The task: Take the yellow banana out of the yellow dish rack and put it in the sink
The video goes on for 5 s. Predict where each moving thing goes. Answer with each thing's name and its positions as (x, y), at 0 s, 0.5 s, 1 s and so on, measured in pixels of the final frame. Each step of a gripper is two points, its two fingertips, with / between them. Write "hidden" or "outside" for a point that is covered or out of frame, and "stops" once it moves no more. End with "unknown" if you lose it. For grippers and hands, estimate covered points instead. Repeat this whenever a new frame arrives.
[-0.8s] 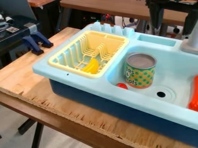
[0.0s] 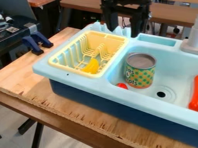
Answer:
yellow banana: (91, 68) (91, 68) (91, 68) (91, 68) (91, 68) (91, 68) (91, 58) (95, 45) (123, 43) (158, 66) (179, 83)
black robot gripper: (112, 31)/(134, 37) (93, 39)/(115, 44) (79, 43)/(101, 46) (77, 53)/(99, 57) (76, 62)/(98, 65) (78, 67)/(100, 69) (83, 56)/(101, 58) (92, 40)/(107, 42) (120, 38)/(135, 41) (154, 61)/(172, 65) (175, 77)/(194, 81)

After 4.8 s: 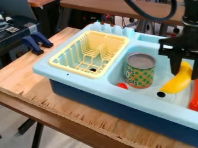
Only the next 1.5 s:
yellow banana: (179, 81) (179, 85) (180, 90) (181, 94)
black robot gripper: (175, 75)/(193, 80) (175, 79)/(194, 84) (174, 83)/(195, 88) (174, 87)/(196, 92)

